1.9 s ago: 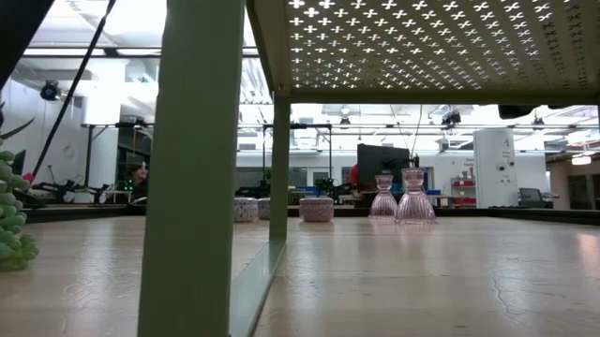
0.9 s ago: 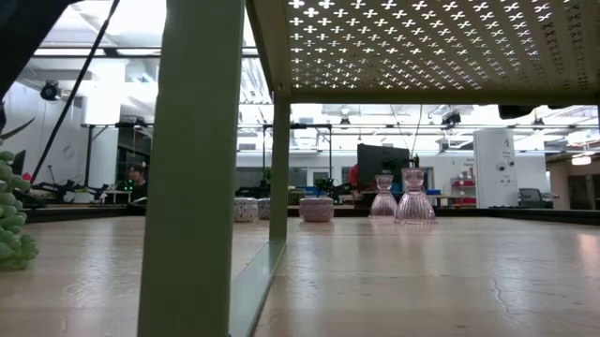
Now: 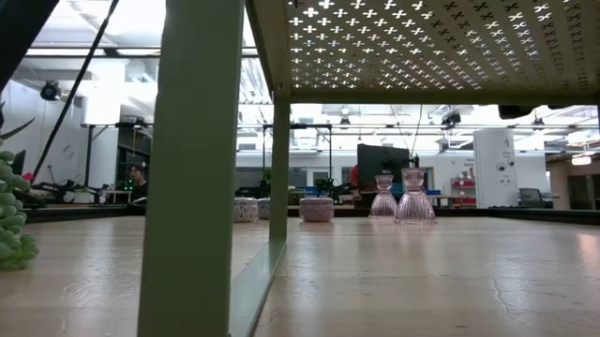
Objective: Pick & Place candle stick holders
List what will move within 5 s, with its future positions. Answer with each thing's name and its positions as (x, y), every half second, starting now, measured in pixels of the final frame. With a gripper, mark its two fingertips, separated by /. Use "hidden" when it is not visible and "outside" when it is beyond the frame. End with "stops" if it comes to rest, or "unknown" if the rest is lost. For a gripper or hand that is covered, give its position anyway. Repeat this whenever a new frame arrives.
black robot gripper: outside outside outside outside outside outside outside (421, 134)/(411, 138) (423, 160)/(414, 164) (420, 166)/(412, 168) (417, 172)/(411, 172)

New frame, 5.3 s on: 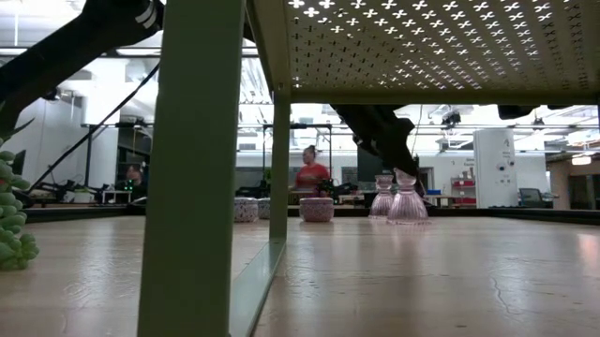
pink ribbed glass candlestick holder: (407, 198) (406, 195) (413, 163) (419, 118) hidden hidden hidden hidden hidden hidden hidden
black robot gripper: (415, 176)/(410, 174) (410, 169)/(405, 167) (409, 130)/(405, 129) (412, 81)/(406, 81) outside outside outside outside outside outside outside

